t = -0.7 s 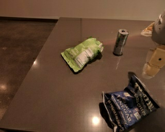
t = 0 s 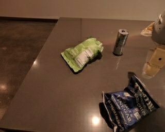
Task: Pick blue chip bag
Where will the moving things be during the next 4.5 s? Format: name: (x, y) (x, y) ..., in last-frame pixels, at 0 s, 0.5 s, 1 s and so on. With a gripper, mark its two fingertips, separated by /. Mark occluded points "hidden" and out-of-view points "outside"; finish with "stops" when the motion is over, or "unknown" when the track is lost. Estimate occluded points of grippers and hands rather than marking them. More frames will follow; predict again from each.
blue chip bag: (129, 105) (129, 105) (129, 105) (129, 105) (129, 105) (128, 104) (126, 98) (125, 87) (124, 73) (124, 63)
robot gripper: (141, 34)/(146, 77) (137, 43)/(150, 89) (134, 52)/(154, 101) (127, 60)/(152, 110) (120, 69)/(151, 119) (119, 79)/(141, 114) (122, 81)/(133, 102) (124, 75)/(129, 88) (125, 61)/(128, 74) (126, 52)/(127, 64)

